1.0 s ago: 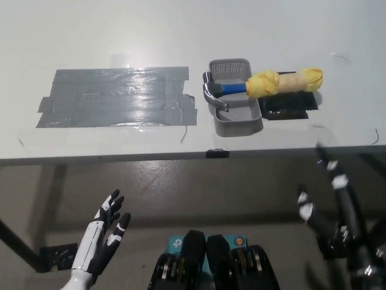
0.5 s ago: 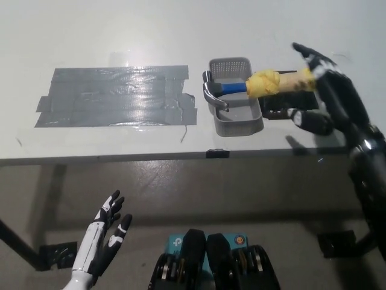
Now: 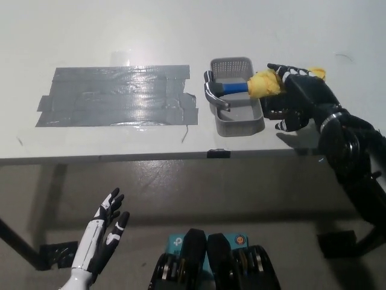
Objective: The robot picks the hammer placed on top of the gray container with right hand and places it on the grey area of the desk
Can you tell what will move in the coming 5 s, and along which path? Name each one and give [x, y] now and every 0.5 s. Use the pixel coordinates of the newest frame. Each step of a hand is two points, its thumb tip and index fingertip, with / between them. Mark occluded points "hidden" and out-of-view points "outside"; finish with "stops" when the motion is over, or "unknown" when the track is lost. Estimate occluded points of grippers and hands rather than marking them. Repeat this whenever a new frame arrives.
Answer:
hammer with yellow-wrapped handle: [264, 86] [264, 86] [264, 86] [263, 86] [263, 86] [266, 83] [270, 77] [259, 43] [200, 19] [127, 64] [123, 87]
left robot hand: [127, 213]/[118, 188] [127, 211]/[118, 187] [126, 209]/[118, 185] [125, 207]/[118, 182] [125, 207]/[118, 182] [127, 205]/[119, 180] [128, 200]/[120, 175] [130, 198]/[121, 172] [130, 200]/[124, 174] [140, 206]/[130, 178] [149, 203]/[139, 174]
right robot hand: [276, 126]/[268, 65] [277, 119]/[268, 60] [274, 114]/[266, 57] [270, 114]/[265, 61] [269, 113]/[263, 59] [270, 105]/[274, 68] [277, 96]/[277, 60] [267, 62]/[267, 27] [211, 37]/[212, 8] [143, 79]/[141, 45] [138, 101]/[134, 73]

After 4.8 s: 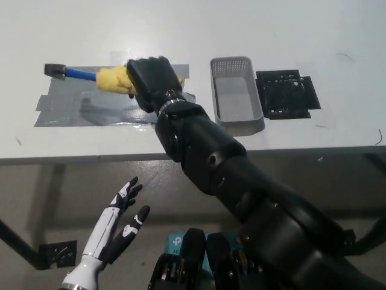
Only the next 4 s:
hammer with yellow-wrapped handle: [116, 80] [134, 97] [150, 104] [159, 108] stops
left robot hand: [147, 207]/[136, 178] [153, 197]/[143, 167] [158, 194]/[148, 163] [163, 193]/[151, 162] [165, 196]/[152, 165] [163, 195]/[152, 166] [160, 195]/[151, 168] [153, 202]/[145, 177] [148, 207]/[141, 184]
right robot hand: [131, 95]/[126, 65] [148, 111]/[146, 84] [164, 116]/[155, 76] [166, 108]/[160, 64] [153, 90]/[161, 46] [168, 32]/[184, 9] [274, 73]/[292, 27] [283, 172]/[305, 117] [270, 237]/[296, 179]

